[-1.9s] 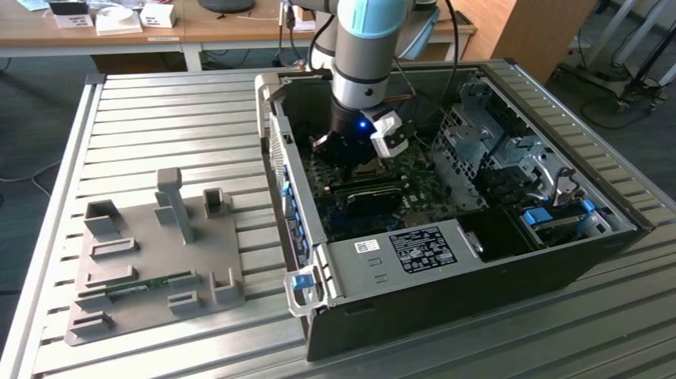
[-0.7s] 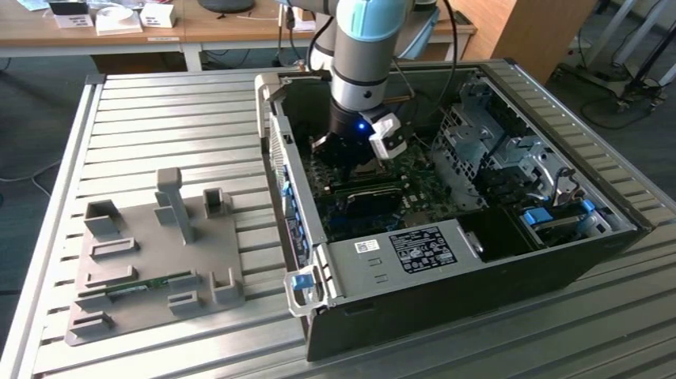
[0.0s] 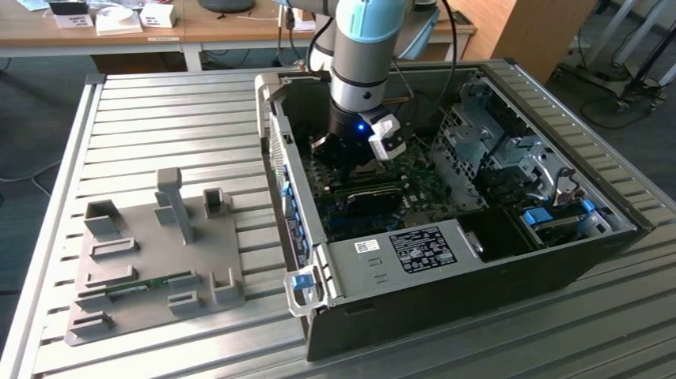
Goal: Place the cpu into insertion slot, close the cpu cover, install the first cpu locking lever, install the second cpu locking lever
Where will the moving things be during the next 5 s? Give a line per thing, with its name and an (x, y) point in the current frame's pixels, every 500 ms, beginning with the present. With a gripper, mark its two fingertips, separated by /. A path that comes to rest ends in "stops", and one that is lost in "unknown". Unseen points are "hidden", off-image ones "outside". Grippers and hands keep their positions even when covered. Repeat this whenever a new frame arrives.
gripper: (346, 176)/(346, 176) (346, 176)/(346, 176) (346, 175)/(346, 175) (347, 172)/(347, 172) (347, 169)/(347, 169) (348, 169)/(348, 169) (353, 168)/(353, 168) (361, 166)/(361, 166) (367, 165)/(367, 165) stops

